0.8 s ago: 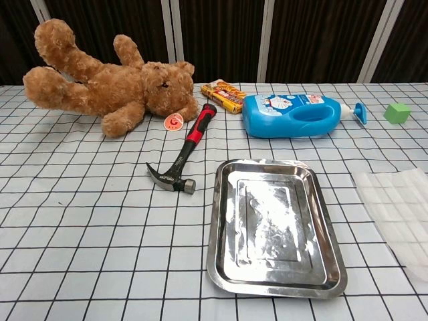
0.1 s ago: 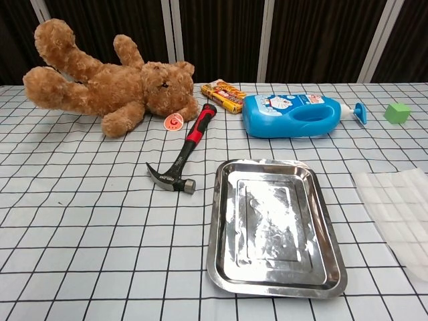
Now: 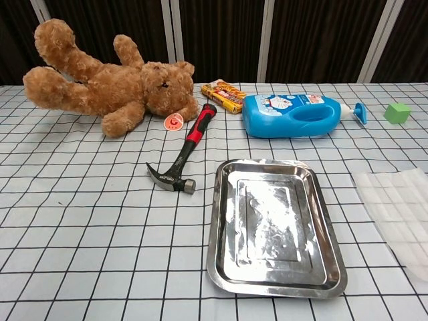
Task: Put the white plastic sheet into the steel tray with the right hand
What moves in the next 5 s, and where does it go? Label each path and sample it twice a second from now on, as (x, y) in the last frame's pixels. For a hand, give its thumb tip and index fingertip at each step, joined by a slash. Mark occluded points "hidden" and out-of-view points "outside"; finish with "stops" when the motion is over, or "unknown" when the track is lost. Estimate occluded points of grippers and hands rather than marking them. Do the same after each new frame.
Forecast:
white plastic sheet: (411, 219) (411, 219) (411, 219) (411, 219) (411, 219) (411, 219) (405, 214) (395, 206) (384, 198) (378, 187) (373, 153)
right robot hand: outside outside outside outside outside outside outside outside (427, 230)/(427, 229) (423, 202)/(421, 202) (406, 119)/(400, 120)

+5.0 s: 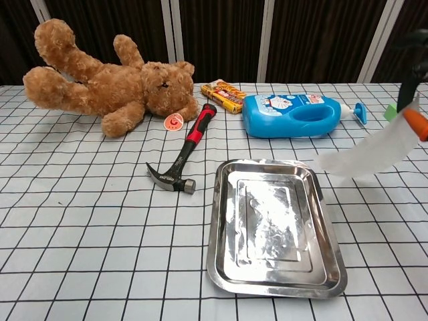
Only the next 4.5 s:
white plastic sheet: (373, 150) (328, 149) (306, 144) (308, 169) (310, 206) (297, 219) (283, 219) (281, 222) (273, 226) (271, 226)
right robot hand: (404, 111)/(398, 112) (362, 92)/(356, 93) (341, 83)/(336, 83) (348, 134)/(344, 134) (360, 212)/(355, 213) (343, 243)/(339, 244) (329, 242)/(325, 244) (327, 247)/(309, 232) (336, 243)/(311, 198) outside

